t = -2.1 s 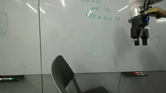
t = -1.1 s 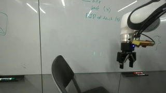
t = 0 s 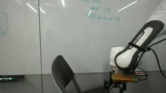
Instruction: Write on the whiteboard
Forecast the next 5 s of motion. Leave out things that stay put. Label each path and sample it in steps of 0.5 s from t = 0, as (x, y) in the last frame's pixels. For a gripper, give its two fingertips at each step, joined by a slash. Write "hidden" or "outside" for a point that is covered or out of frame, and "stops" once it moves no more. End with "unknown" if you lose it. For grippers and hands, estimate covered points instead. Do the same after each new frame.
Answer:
purple whiteboard marker: hidden hidden hidden hidden hidden hidden hidden hidden hidden (130, 81) (131, 70)
gripper: outside outside outside outside outside outside outside outside outside (129, 81)/(127, 82) (129, 69)/(128, 70)

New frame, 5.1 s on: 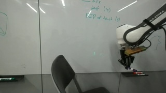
purple whiteboard marker: (131, 69) (128, 59) (124, 55) (120, 53) (119, 52) (120, 51) (124, 52) (125, 53) (124, 53) (124, 53) (127, 55)
gripper: (129, 68)/(127, 69) (126, 58)/(125, 59) (123, 56)/(121, 57) (118, 52)/(117, 53) (119, 52)/(117, 53) (120, 51)/(119, 52) (124, 52)/(123, 53) (125, 53)/(123, 54) (124, 53)/(123, 53) (124, 53)/(123, 53) (127, 53)/(126, 54)

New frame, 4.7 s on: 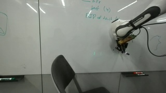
purple whiteboard marker: (125, 52) (129, 57) (123, 61) (118, 58) (115, 56) (115, 57) (116, 59) (119, 61) (124, 61) (125, 61) (121, 69)
gripper: (125, 52)/(123, 53) (128, 57)/(127, 58) (122, 60)/(120, 61) (115, 58)/(114, 58) (113, 55)/(112, 56) (114, 56)/(112, 57) (115, 58)/(113, 59) (119, 59)/(118, 60) (124, 59)/(122, 60) (125, 58)/(123, 59) (121, 64)/(119, 65)

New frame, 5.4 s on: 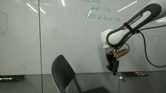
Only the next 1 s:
purple whiteboard marker: (119, 76) (110, 91) hidden
gripper: (116, 74)/(115, 75) (110, 92)/outside outside

